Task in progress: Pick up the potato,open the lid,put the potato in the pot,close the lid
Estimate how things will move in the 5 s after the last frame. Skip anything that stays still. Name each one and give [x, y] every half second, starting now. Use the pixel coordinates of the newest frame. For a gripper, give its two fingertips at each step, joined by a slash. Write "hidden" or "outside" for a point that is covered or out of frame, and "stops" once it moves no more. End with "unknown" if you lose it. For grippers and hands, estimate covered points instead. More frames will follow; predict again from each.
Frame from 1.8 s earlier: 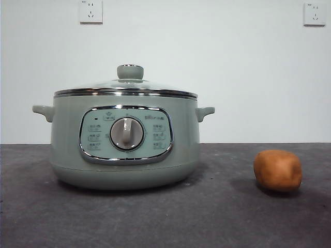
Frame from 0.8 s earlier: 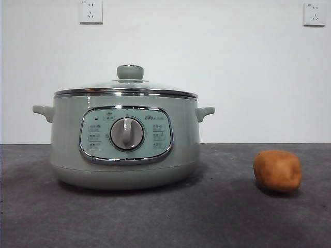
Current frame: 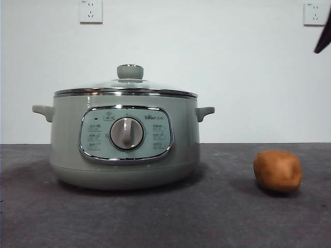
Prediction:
orange-brown potato: [278, 171] [278, 171] [278, 171] [278, 171] [279, 172] [306, 110] [324, 49] [309, 47] [231, 58] [152, 66] hidden
glass pot lid with knob: [126, 86] [126, 86] [126, 86] [126, 86] [126, 86] [126, 86] [126, 86] [120, 75] [79, 63] [28, 57] [12, 58]
left gripper: outside [0, 75]/[10, 63] [1, 73]/[40, 56] [23, 72]/[66, 53] [78, 54]/[116, 33] [113, 73]/[151, 57] [116, 79]/[148, 73] [111, 62]/[139, 59] [71, 46]/[98, 47] [19, 38]/[47, 42] [3, 39]/[32, 44]
right gripper: [316, 52]/[330, 70] [279, 89]/[330, 104] [253, 130]/[313, 143] [251, 162]/[311, 169] [264, 165]/[302, 168] [293, 100]/[329, 103] [322, 36]/[330, 45] [304, 33]/[329, 44] [221, 46]/[254, 57] [133, 76]/[160, 88] [110, 109]/[148, 121]

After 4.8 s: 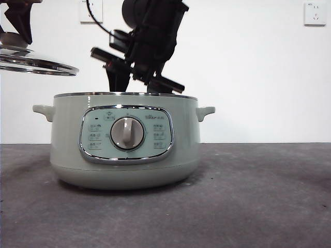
glass pot lid with knob: [11, 57] [15, 59] [60, 60] [107, 67] [122, 82] [126, 86] stops
left gripper: [3, 37]/[31, 43] [6, 41]/[35, 45] [51, 42]/[79, 43] [100, 48]/[129, 49] [114, 69]/[142, 68] [118, 74]/[145, 74] [107, 67]/[147, 60] [57, 7]/[94, 1] outside outside outside
right gripper: [116, 115]/[145, 124] [102, 98]/[155, 113] [171, 15]/[220, 24] [247, 0]/[293, 7] outside outside outside outside outside outside outside

